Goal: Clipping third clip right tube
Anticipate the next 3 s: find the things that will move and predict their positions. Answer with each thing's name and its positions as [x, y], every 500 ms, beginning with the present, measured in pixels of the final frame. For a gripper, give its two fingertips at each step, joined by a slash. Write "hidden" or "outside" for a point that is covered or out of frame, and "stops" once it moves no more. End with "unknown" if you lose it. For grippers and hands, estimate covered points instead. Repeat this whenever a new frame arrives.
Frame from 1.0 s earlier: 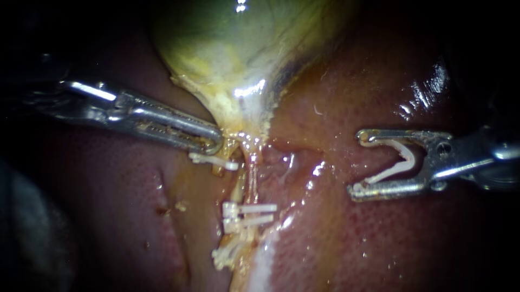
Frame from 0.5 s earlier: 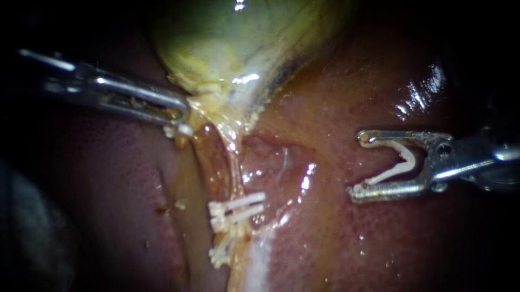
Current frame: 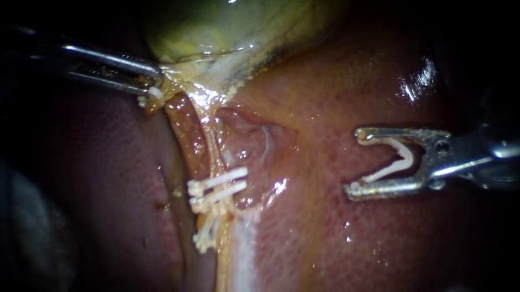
white surgical clip: [391, 161] [314, 161] [260, 152] [219, 150] [205, 130] [201, 121] [199, 116]
left gripper: [162, 75]/[157, 91] [170, 81]/[164, 97] [173, 84]/[167, 101] stops
right gripper: [354, 134]/[345, 191] [283, 140]/[271, 190] [236, 138]/[220, 178] [197, 139]/[177, 171] [173, 117]/[156, 145] [168, 114]/[158, 129] [165, 112]/[159, 120]

